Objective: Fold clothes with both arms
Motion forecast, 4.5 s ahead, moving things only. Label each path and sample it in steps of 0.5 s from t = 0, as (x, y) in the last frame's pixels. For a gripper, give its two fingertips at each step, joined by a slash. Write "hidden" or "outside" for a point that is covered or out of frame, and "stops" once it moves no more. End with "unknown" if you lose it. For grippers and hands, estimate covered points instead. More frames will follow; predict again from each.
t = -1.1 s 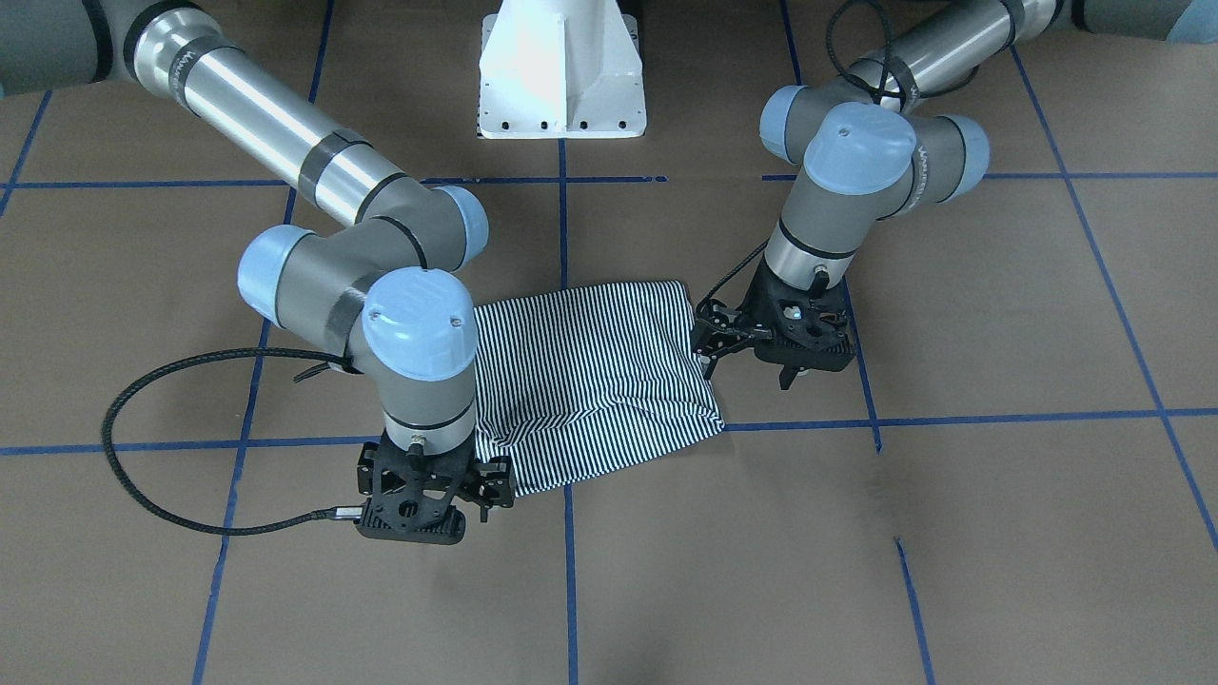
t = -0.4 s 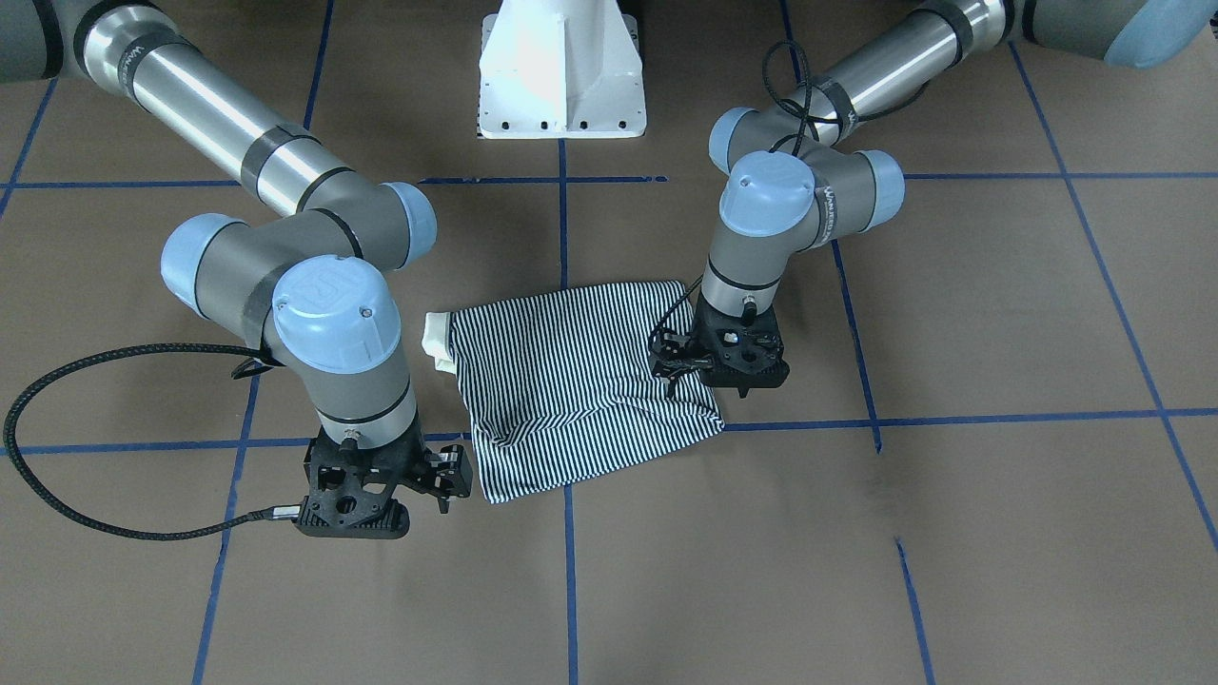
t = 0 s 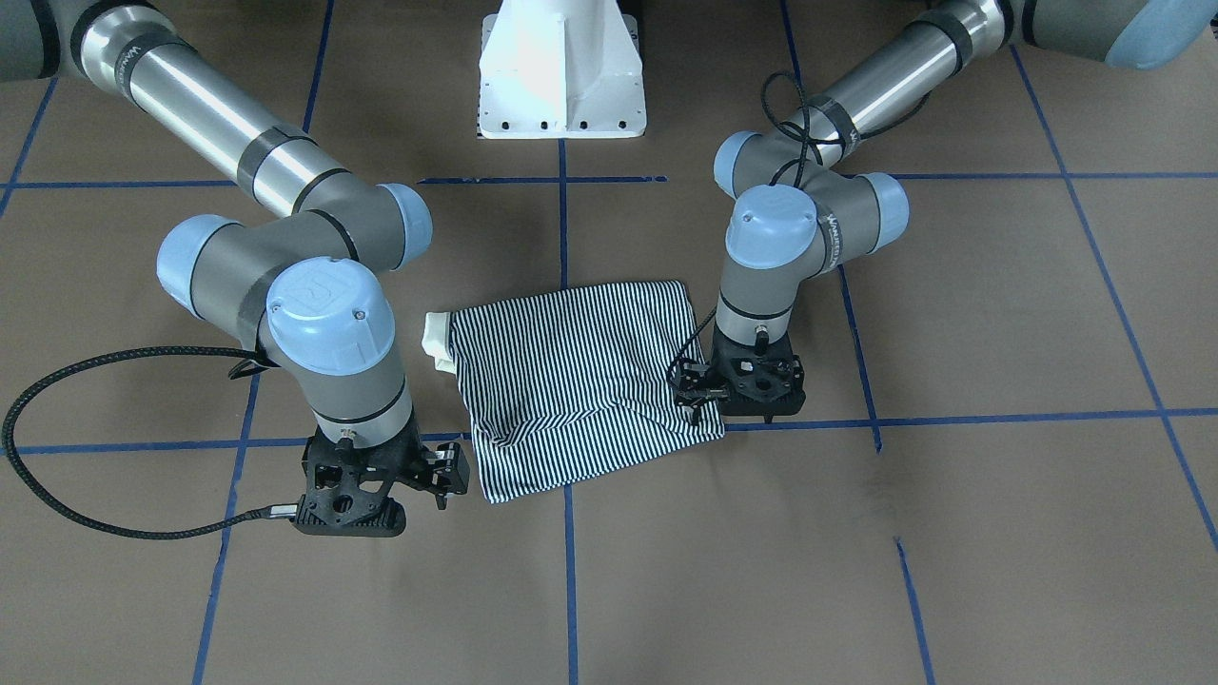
robot's left gripper: (761, 418)/(694, 419) (865, 479)/(789, 475) (1009, 448)/(923, 420) outside/(1137, 327) outside outside outside stops
robot's right gripper: (441, 503)/(360, 500) (422, 497)/(341, 496) (259, 460)/(171, 474) outside outside outside outside outside outside outside

